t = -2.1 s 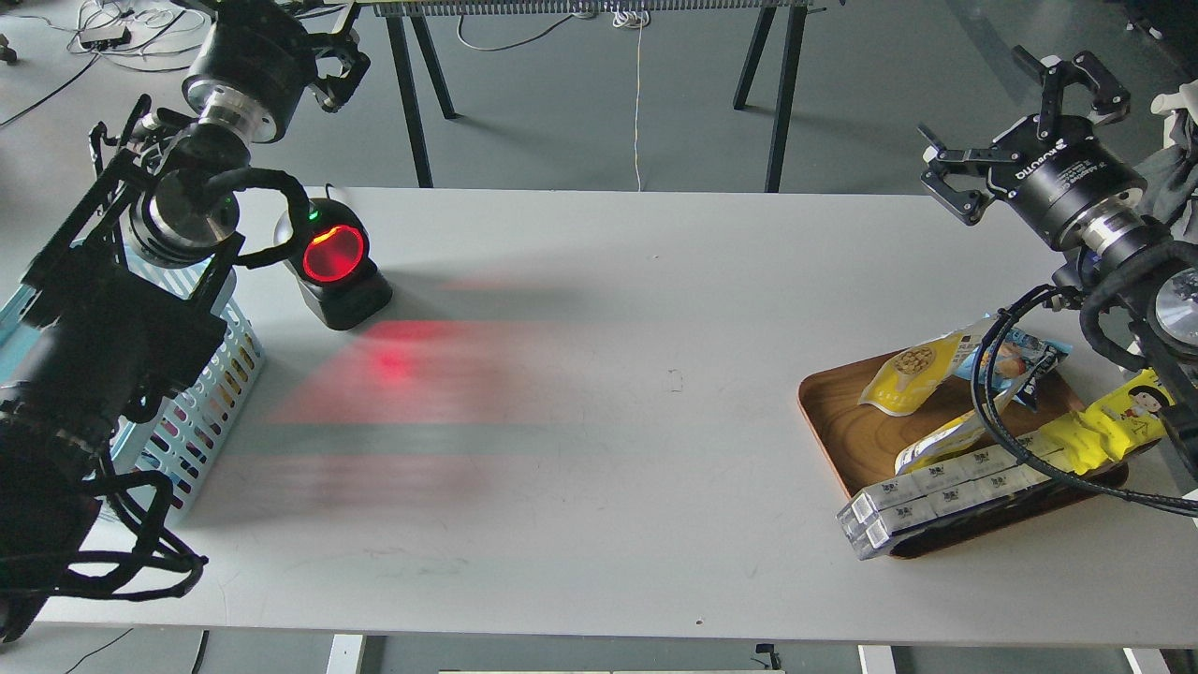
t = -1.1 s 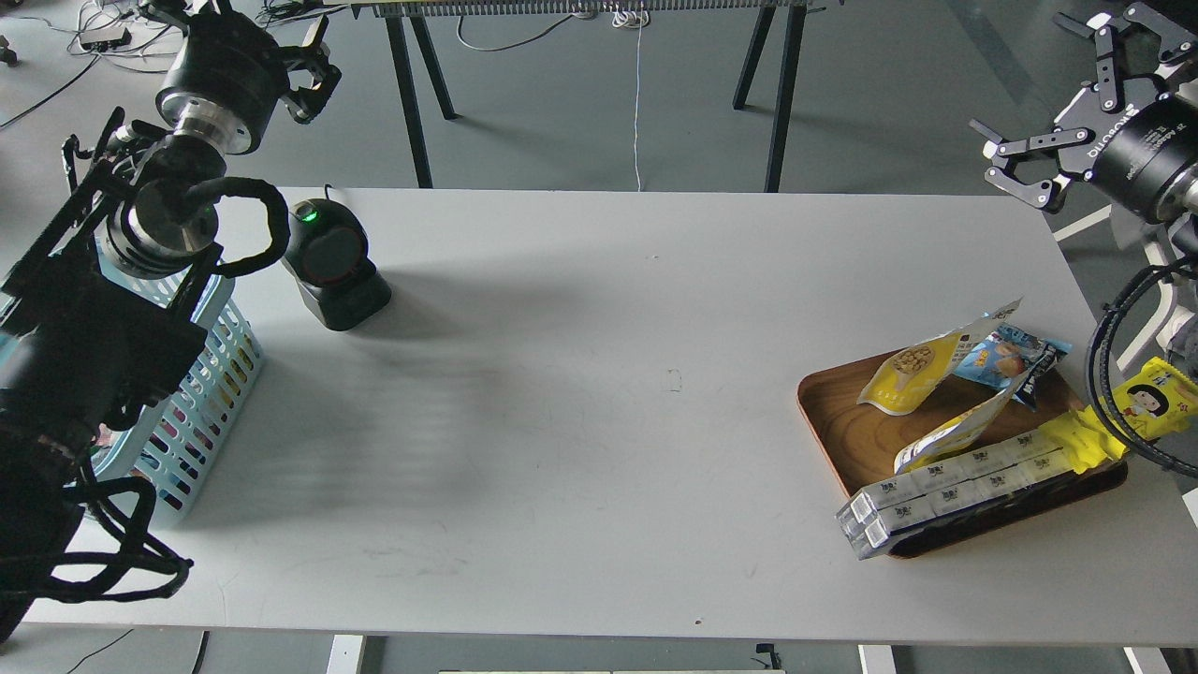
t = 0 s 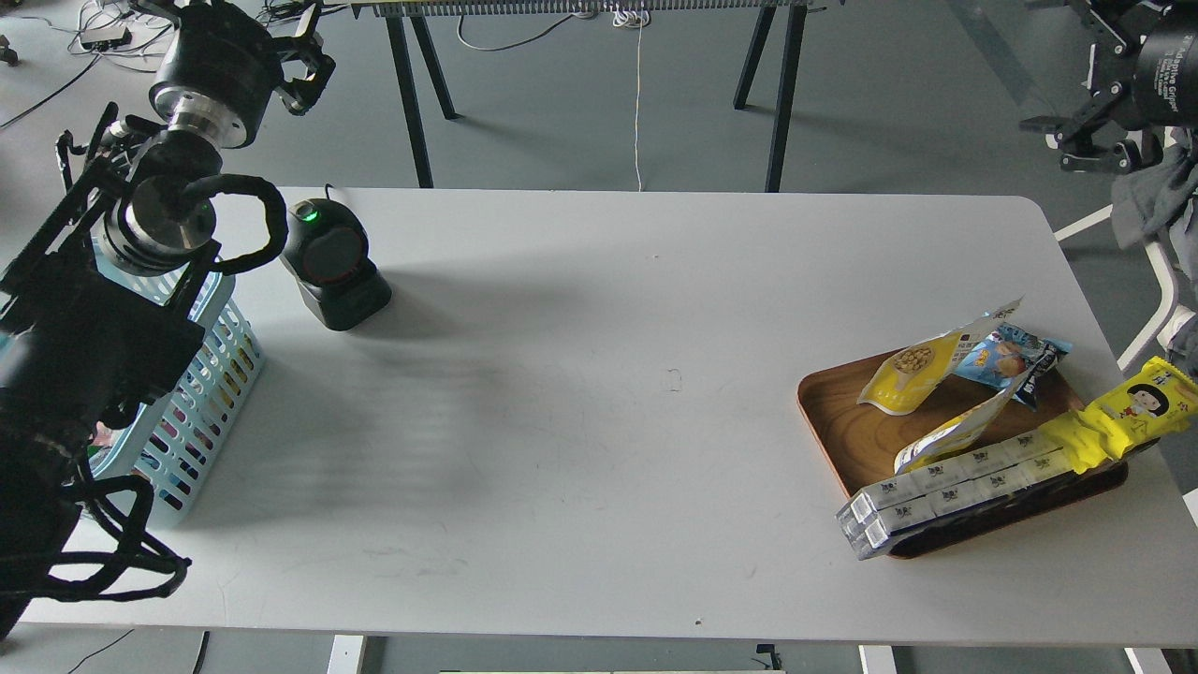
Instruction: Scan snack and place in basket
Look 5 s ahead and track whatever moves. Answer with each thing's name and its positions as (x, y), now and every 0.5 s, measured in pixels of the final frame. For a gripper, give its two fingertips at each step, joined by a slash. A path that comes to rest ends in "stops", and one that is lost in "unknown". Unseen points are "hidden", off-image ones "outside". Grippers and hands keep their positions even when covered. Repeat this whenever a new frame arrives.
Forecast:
yellow and white snack pouch: (928, 365) (928, 365) (928, 365) (928, 365) (928, 365) (927, 365) (921, 352) (840, 226) (676, 196) (561, 273) (577, 267)
robot's left gripper: outside/(329, 26) outside/(331, 23) outside/(337, 27) outside/(337, 28) outside/(339, 38) outside/(340, 42) stops
robot's right gripper: (1019, 2)/(1016, 113) (898, 25)/(927, 135) (948, 195)/(977, 289) (956, 242)/(986, 327) (956, 277)/(981, 347) (947, 325)/(947, 325) (946, 314)/(946, 314) (878, 156)/(878, 156) (709, 137)/(709, 137) (587, 231)/(587, 231) (604, 221)/(604, 221)

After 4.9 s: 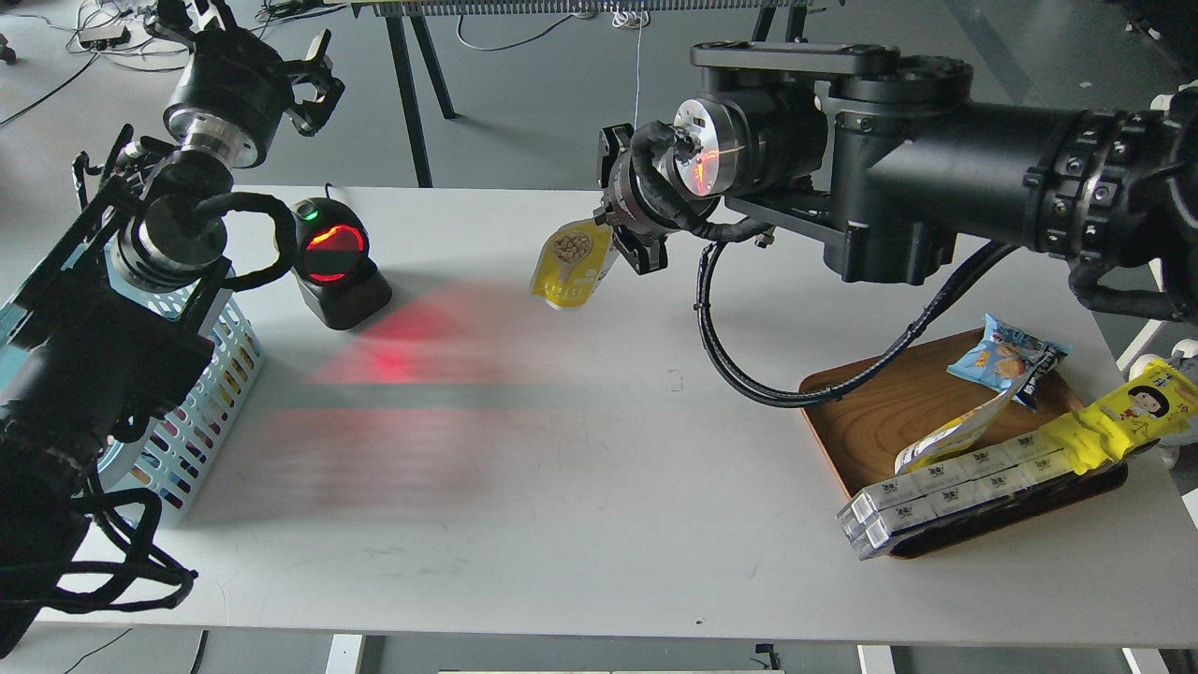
yellow and white snack pouch: (577, 260) (580, 322) (566, 310) (573, 300) stops
robot's left gripper: outside/(339, 50) outside/(340, 49) outside/(340, 47) outside/(332, 45) outside outside (399, 33)/outside (557, 201)/(499, 121) (579, 269)/(528, 204) (589, 280)/(554, 241) (562, 263)/(559, 261)
robot's right gripper: (607, 215)/(607, 215) (606, 272)/(606, 272) (576, 225)/(599, 304) (516, 116)/(538, 210) outside/(599, 34) (957, 0)/(876, 69) (1013, 74)/(927, 129) (993, 98)/(915, 156) stops

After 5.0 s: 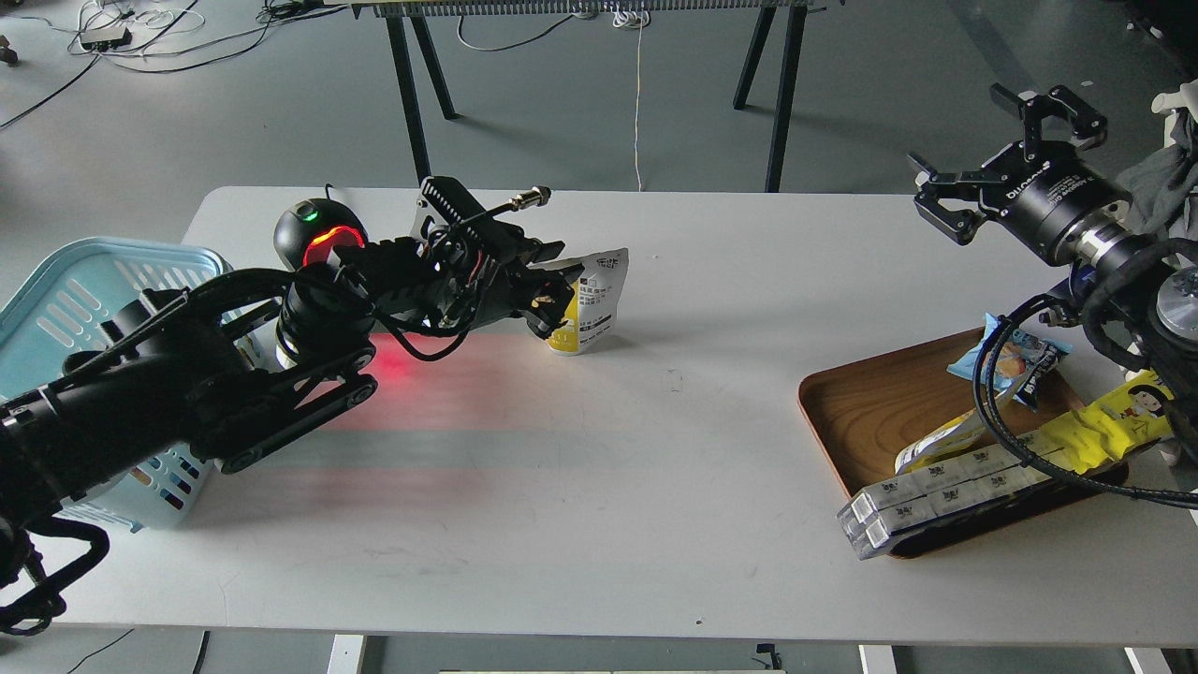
yellow and white snack pouch: (575, 300) (588, 289) (605, 275) (581, 235) (466, 254) (449, 300) (465, 300) (450, 257) (409, 225) (412, 230) (424, 251)
robot's left gripper: (562, 263)/(559, 260) (563, 270)/(563, 270) (560, 255)/(560, 254) (555, 198)/(554, 198) (435, 223)/(435, 222) (427, 269)/(426, 269) (444, 268)/(443, 268) (427, 225)/(426, 225) (387, 194)/(386, 194) (386, 201)/(386, 200) (397, 225)/(396, 225)

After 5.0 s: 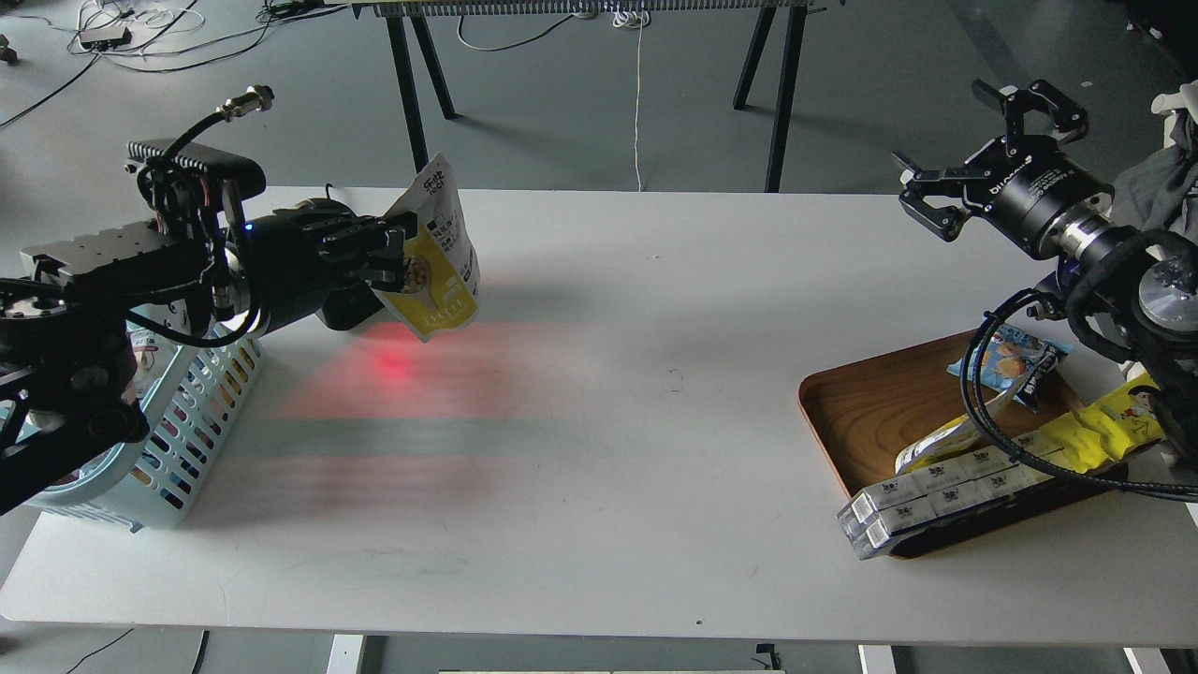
yellow and white snack pouch: (425, 253) (404, 284) (411, 240) (408, 239) (399, 222) (340, 112) (167, 112) (49, 187) (32, 274) (24, 341) (26, 391)
robot's left gripper: (400, 228)/(400, 228) (384, 255)/(384, 255) (385, 205)/(385, 205) (382, 211)/(382, 210) (368, 187)/(367, 187) (284, 46)/(284, 45) (95, 38)/(94, 38) outside outside outside outside

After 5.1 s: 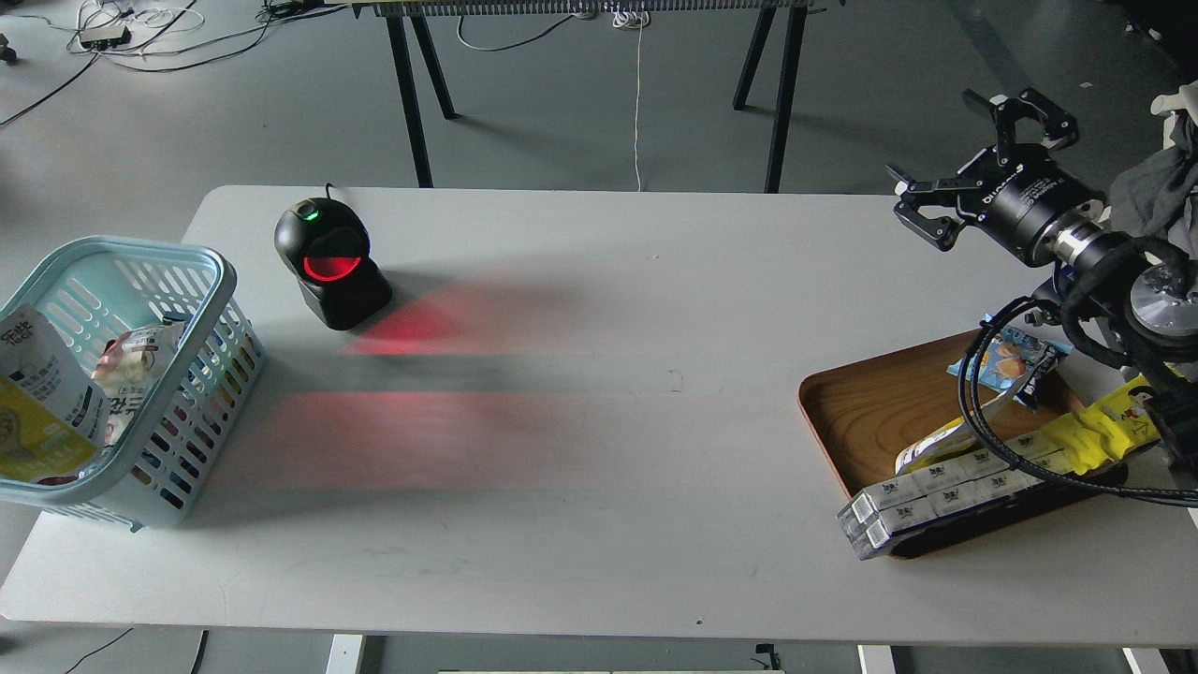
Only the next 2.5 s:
robot's left gripper: outside outside outside outside outside/(285, 49) (315, 29)/(384, 101)
robot's right gripper: (960, 99)/(889, 163) (960, 97)/(888, 161) (961, 87)/(888, 152) (965, 77)/(889, 145) (971, 79)/(898, 152) (1007, 73)/(931, 153)

